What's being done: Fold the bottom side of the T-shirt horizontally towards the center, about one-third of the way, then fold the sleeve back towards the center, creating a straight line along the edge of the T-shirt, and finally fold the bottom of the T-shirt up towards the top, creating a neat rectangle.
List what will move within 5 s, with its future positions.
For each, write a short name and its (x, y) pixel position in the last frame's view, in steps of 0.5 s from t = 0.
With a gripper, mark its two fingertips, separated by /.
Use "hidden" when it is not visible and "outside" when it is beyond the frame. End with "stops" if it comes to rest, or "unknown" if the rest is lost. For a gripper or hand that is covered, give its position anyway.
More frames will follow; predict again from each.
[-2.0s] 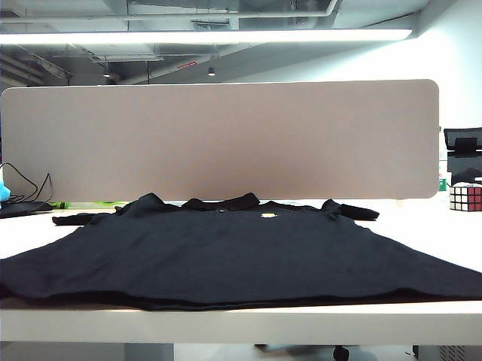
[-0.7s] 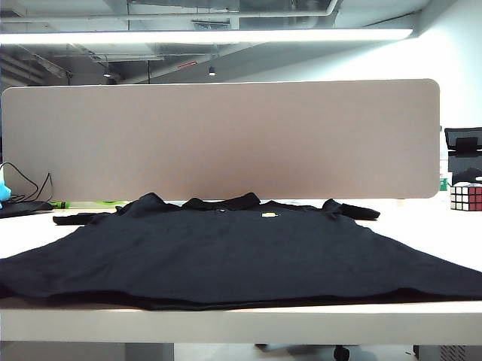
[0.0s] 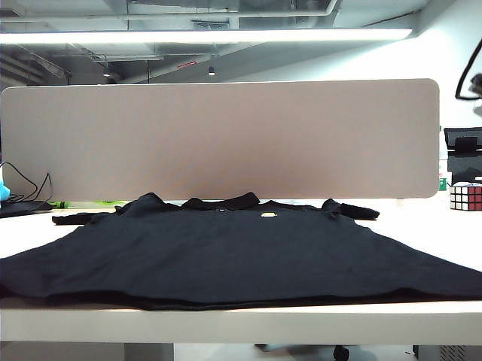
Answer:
black polo T-shirt: (230, 251) (230, 251) (230, 251) (230, 251) (230, 251) (230, 251) (229, 251) (226, 242) (223, 198) (215, 189) (200, 224)
robot's left gripper: outside outside outside outside outside outside/(8, 277) outside/(13, 286) outside outside (15, 97)/(19, 95) (60, 175)/(64, 174)
robot's right gripper: outside outside (475, 262)/outside (474, 268)/outside (468, 266)/outside (471, 269)/outside (451, 273)/outside (469, 285)/(472, 287) outside (412, 82)/(414, 83) (354, 182)/(355, 183)

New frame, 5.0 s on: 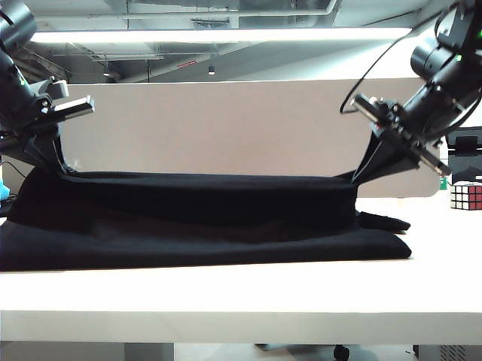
black polo T-shirt: (200, 223) (202, 237) (202, 238) (202, 238) (202, 238) (202, 238) (203, 235) (202, 227) (202, 236) stops
robot's left gripper: (61, 173)/(65, 172) outside/(30, 149) outside/(26, 192) (5, 225)/(39, 212) (27, 229)/(53, 217) (50, 225)/(54, 223) (70, 197)/(72, 196) (142, 149)/(144, 148) (119, 212)/(148, 195) (16, 223)/(43, 202) outside
robot's right gripper: (356, 179)/(357, 180) (340, 144)/(369, 162) (381, 187)/(413, 205) (383, 206)/(414, 225) (368, 213)/(385, 224) (377, 220)/(378, 221) (356, 195)/(357, 196) (287, 174)/(288, 175) (234, 171)/(252, 197) (301, 193)/(325, 213) (373, 237)/(407, 256)

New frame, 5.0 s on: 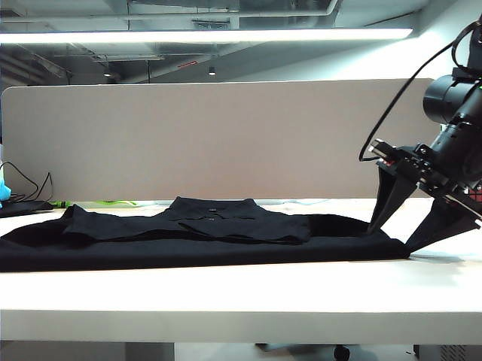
black polo T-shirt: (202, 238) (202, 238) (202, 238) (200, 237) (198, 208) (202, 184) (205, 169) (214, 204) (217, 225) (218, 231) (218, 231)
robot's left gripper: outside outside outside/(4, 255) outside outside outside (14, 84)/(17, 83) (93, 152)/(95, 151) (77, 146)/(101, 136) (63, 98)/(66, 97) (24, 63)/(27, 61)
robot's right gripper: (372, 236)/(406, 255) (373, 240)/(406, 260) (367, 238)/(398, 257) (379, 252)/(386, 256) (397, 196)/(399, 197) (451, 93)/(454, 95) (398, 106)/(400, 107) (364, 159)/(365, 160) (370, 129)/(410, 141) (415, 94)/(417, 96) (447, 52)/(449, 52)

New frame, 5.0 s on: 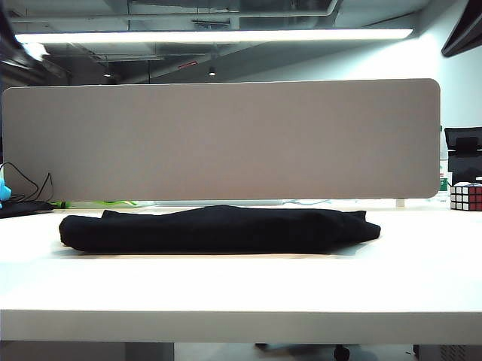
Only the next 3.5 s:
robot's left gripper: (22, 62)/(25, 61) outside outside outside outside outside outside outside
robot's right gripper: (448, 51)/(449, 51) outside outside outside outside outside outside outside

